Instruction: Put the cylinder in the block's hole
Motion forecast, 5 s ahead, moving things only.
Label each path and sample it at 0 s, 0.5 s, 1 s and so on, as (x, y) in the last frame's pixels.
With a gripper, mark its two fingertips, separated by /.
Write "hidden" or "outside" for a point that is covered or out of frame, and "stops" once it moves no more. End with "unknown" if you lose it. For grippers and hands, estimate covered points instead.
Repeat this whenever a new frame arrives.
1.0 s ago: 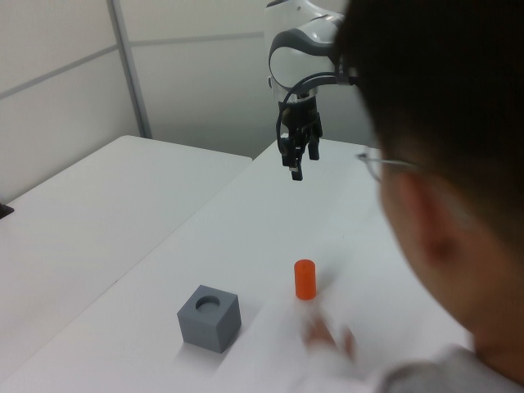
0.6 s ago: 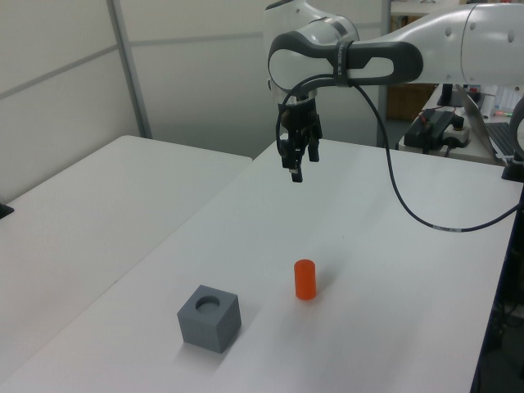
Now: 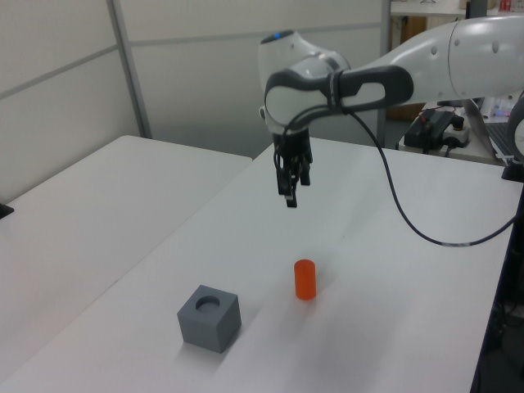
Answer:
orange cylinder: (305, 279) (305, 279) (305, 279) (305, 279) (290, 264) (252, 250) (218, 267) (201, 289) (205, 295) (210, 293) (218, 286)
gray block with hole: (210, 318) (210, 318) (210, 318) (210, 318) (210, 318) (210, 318) (210, 318) (210, 319) (210, 321) (215, 319) (221, 312)
gripper: (305, 188)/(293, 208) (310, 222)/(300, 245) (313, 249)/(306, 274) (312, 265)/(309, 284) (300, 256)/(298, 270) (260, 228)/(254, 240) (220, 261)/(213, 274) (208, 277)/(201, 291) (214, 282)/(208, 297) (221, 278)/(214, 292) (231, 274)/(224, 288)

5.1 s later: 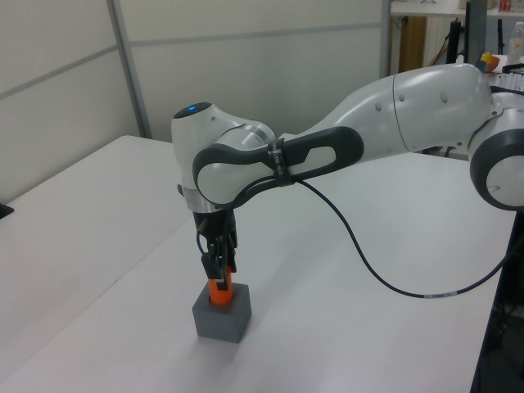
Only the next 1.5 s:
gripper: (231, 272)/(223, 288) (246, 220)/(232, 244) (298, 173)/(281, 194) (303, 173)/(286, 193)

